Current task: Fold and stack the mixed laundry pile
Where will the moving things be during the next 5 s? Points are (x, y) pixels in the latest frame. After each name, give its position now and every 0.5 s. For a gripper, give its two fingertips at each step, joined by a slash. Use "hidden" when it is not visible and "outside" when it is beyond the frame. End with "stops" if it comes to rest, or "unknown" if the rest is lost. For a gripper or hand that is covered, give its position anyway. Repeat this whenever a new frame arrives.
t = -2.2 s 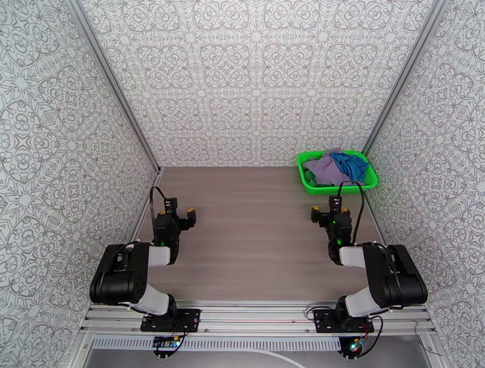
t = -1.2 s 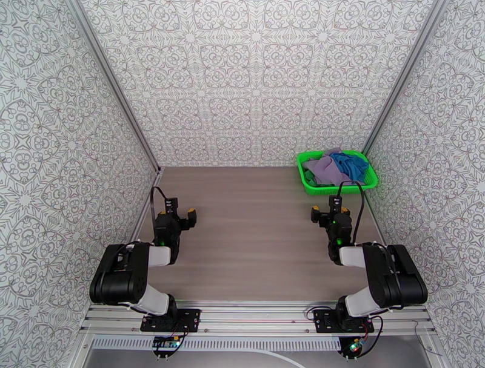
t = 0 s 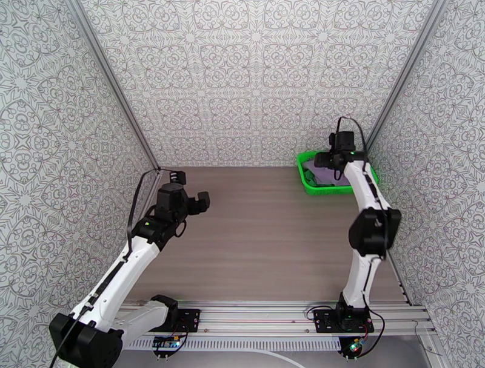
purple cloth: (328, 169) (328, 169) (330, 162) (306, 126) (277, 174) (254, 219) (254, 219) (254, 219) (245, 214) (236, 209) (216, 187)
left gripper: (174, 203)/(204, 201) (189, 208)/(218, 208) (194, 208)/(221, 208) (188, 208)/(217, 207) (177, 216)/(206, 214) (175, 223)/(203, 220) (214, 222)/(231, 220) (224, 216)/(239, 214) (208, 194)/(218, 193) (193, 172)/(197, 172) (172, 167)/(175, 166)
right gripper: (318, 161)/(338, 162) (321, 173)/(332, 174) (328, 156)/(333, 157) (322, 109)/(325, 111) (287, 164)/(290, 165) (257, 213)/(263, 214) (260, 210)/(277, 210) (264, 247)/(277, 247) (261, 219)/(268, 220) (257, 190)/(259, 193) (244, 158)/(246, 161)

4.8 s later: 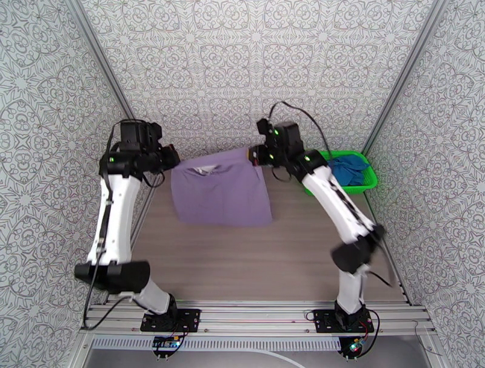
purple cloth: (221, 191) (208, 182) (221, 221) (174, 217) (188, 228) (202, 240) (225, 235) stops
left gripper: (173, 164)/(176, 163) (171, 172)/(174, 171) (189, 240)/(192, 239) (137, 168)/(141, 167) (182, 182)/(186, 182) (227, 197)/(231, 197) (249, 195)/(265, 195) (246, 187)/(266, 188) (189, 235)/(214, 231) (177, 271)/(197, 255) (172, 294)/(188, 272)
right gripper: (246, 153)/(248, 156) (242, 165)/(243, 168) (256, 225)/(257, 228) (203, 229)/(205, 233) (219, 242)/(221, 245) (234, 254)/(236, 257) (255, 242)/(256, 246) (280, 242)/(293, 249) (263, 259)/(274, 242) (265, 268)/(271, 248) (266, 275)/(268, 253)

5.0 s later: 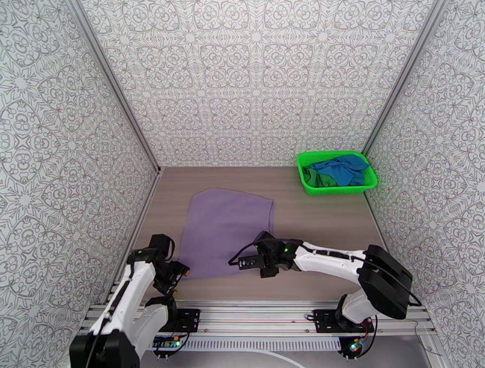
purple cloth: (225, 234) (225, 234) (225, 234) (226, 232) (226, 230) (227, 229) (229, 217) (233, 214) stops
left gripper: (172, 294)/(188, 272) (175, 283)/(186, 265) (180, 276)/(186, 269) (179, 271)/(183, 265) (177, 266)/(181, 261) (174, 252)/(177, 248) (184, 206)/(187, 203) (202, 194)/(205, 191) (199, 196)/(212, 185) (193, 194)/(213, 178) (185, 197)/(209, 183)
right gripper: (266, 275)/(268, 253) (267, 276)/(268, 255) (268, 276)/(270, 257) (266, 271)/(268, 259) (265, 267)/(266, 260) (264, 261)/(265, 257) (265, 227)/(267, 224) (267, 222)/(269, 219) (267, 214)/(273, 210) (270, 208)/(282, 204) (271, 216)/(286, 215)

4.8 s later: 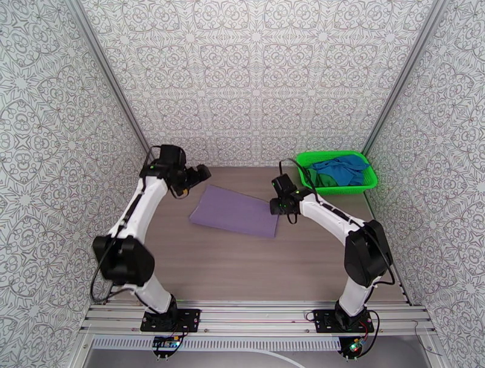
purple cloth: (234, 212) (234, 212) (236, 213) (244, 214) (270, 218) (270, 219) (268, 220) (267, 220) (261, 220) (256, 220) (254, 221)
left gripper: (184, 193)/(208, 175) (187, 203)/(210, 195) (190, 207)/(212, 200) (198, 214)/(220, 210) (232, 227)/(250, 226) (260, 232)/(271, 231) (261, 231)/(269, 231) (223, 214)/(230, 212) (227, 226)/(233, 225) stops
right gripper: (273, 210)/(289, 207) (269, 226)/(281, 226) (272, 226)/(279, 226) (280, 226)/(283, 226) (302, 220)/(305, 220) (299, 211)/(302, 211) (295, 206)/(298, 206) (291, 204)/(294, 204) (270, 208)/(273, 208) (247, 209)/(254, 209) (239, 213)/(253, 213)

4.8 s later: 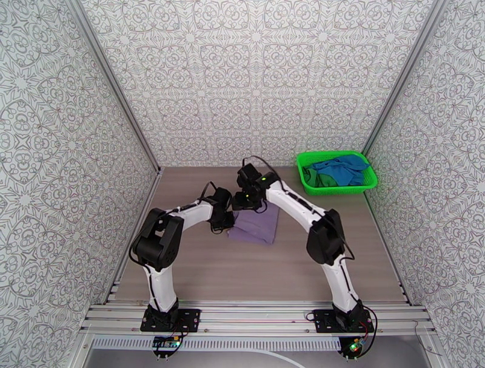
purple cloth: (255, 220) (253, 222) (253, 222) (256, 218) (259, 214) (257, 211) (256, 209) (257, 208) (253, 199) (248, 185) (248, 182)
left gripper: (227, 227)/(233, 226) (224, 231)/(231, 230) (223, 233)/(230, 232) (226, 229)/(233, 227) (227, 222)/(233, 220) (217, 205)/(223, 203) (217, 201)/(223, 200) (231, 218)/(237, 216) (233, 211)/(236, 210) (228, 194)/(232, 194) (225, 192)/(230, 191)
right gripper: (236, 207)/(250, 207) (243, 223)/(258, 222) (252, 232)/(266, 231) (263, 216)/(276, 215) (272, 202)/(285, 202) (277, 202)/(290, 203) (278, 206)/(290, 207) (275, 217)/(283, 219) (269, 212)/(272, 213) (262, 199)/(265, 200) (263, 193)/(269, 194)

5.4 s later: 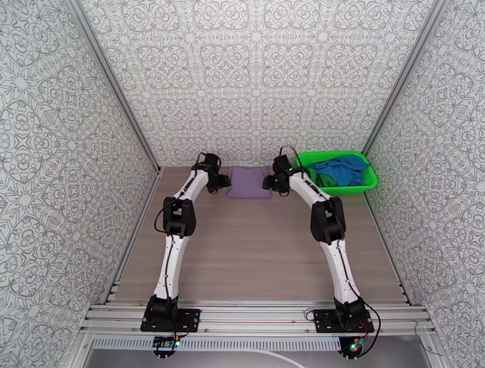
blue cloth: (343, 170) (343, 170) (344, 169) (346, 165) (348, 161) (328, 162) (293, 166) (276, 231) stops
left gripper: (217, 187)/(228, 186) (200, 173)/(217, 169) (204, 196)/(225, 193) (206, 197)/(226, 195) (208, 197)/(228, 196) (200, 199)/(222, 197) (186, 201)/(211, 198) (180, 229)/(208, 225) (181, 242)/(205, 235) (170, 239)/(192, 227) (171, 241)/(192, 229)
right gripper: (264, 187)/(276, 189) (313, 149)/(333, 153) (333, 165)/(347, 172) (338, 159)/(347, 164) (342, 154)/(347, 156) (330, 145)/(333, 147) (307, 134)/(310, 137) (283, 220)/(291, 221) (271, 235)/(284, 230) (254, 246)/(264, 233) (252, 242)/(261, 230)

